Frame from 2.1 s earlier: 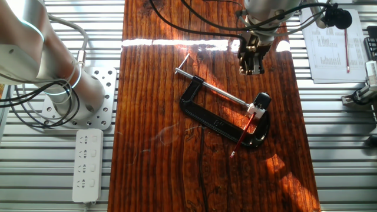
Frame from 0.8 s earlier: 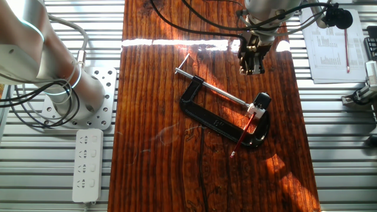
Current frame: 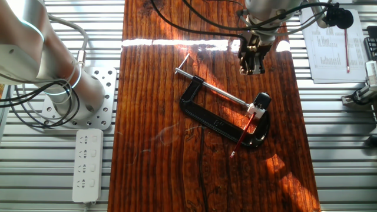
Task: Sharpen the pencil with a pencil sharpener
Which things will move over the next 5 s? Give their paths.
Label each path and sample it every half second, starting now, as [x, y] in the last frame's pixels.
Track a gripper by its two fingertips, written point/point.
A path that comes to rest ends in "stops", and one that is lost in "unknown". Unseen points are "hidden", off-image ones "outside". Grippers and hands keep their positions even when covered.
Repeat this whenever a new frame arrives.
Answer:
gripper: [243, 72]/[243, 72] [243, 72]/[243, 72] [245, 75]/[245, 75] [253, 73]/[253, 73] [267, 74]/[267, 74] [281, 68]/[281, 68] [281, 70]/[281, 70] [281, 71]/[281, 71] [280, 71]/[280, 71] [277, 76]/[277, 76] [270, 81]/[276, 84]

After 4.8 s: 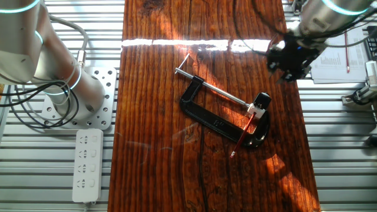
gripper: [272, 78]/[275, 80] [270, 84]/[276, 87] [270, 84]/[275, 87] [268, 88]/[274, 91] [267, 89]/[272, 92] [264, 89]/[269, 93] [264, 91]/[269, 94] [262, 91]/[267, 94] stops

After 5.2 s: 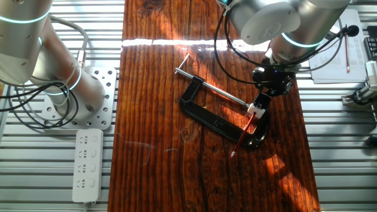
black sharpener crank handle: [266, 92] [265, 92] [265, 92] [266, 93] [268, 95] [270, 97] [271, 98] [272, 98] [273, 97] stops
gripper: [261, 94]/[264, 96] [261, 95]/[263, 96] [262, 95]/[264, 96] [264, 96]/[266, 97] [267, 97]/[269, 99] [272, 98]/[274, 99] [274, 97]/[276, 99] [275, 96]/[277, 98] [276, 95]/[278, 96] stops

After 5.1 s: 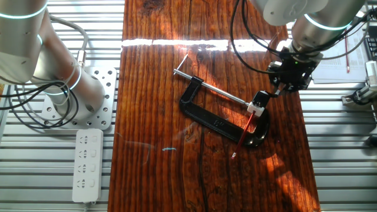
black sharpener crank handle: [273, 95] [272, 92] [271, 91] [269, 89] [266, 88] [262, 87] [260, 88] [259, 88] stops
gripper: [276, 91]/[279, 93] [276, 89]/[278, 90] [274, 86]/[276, 88] [272, 84]/[274, 85] [269, 81]/[271, 83] [261, 81]/[263, 82] [256, 83]/[258, 85] [256, 83]/[259, 85] [256, 85]/[258, 86] [255, 86]/[258, 88] [256, 88]/[258, 89]

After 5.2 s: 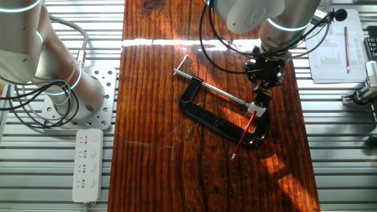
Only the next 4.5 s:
black sharpener crank handle: [257, 91] [258, 92] [260, 92] [262, 92] [264, 92] stops
gripper: [256, 88]/[258, 89] [257, 89]/[259, 90] [258, 91]/[260, 92] [260, 92]/[262, 93] [263, 94]/[266, 95] [266, 94]/[268, 95] [266, 94]/[268, 95] [265, 90]/[275, 95] [267, 80]/[283, 89] [271, 74]/[278, 78]

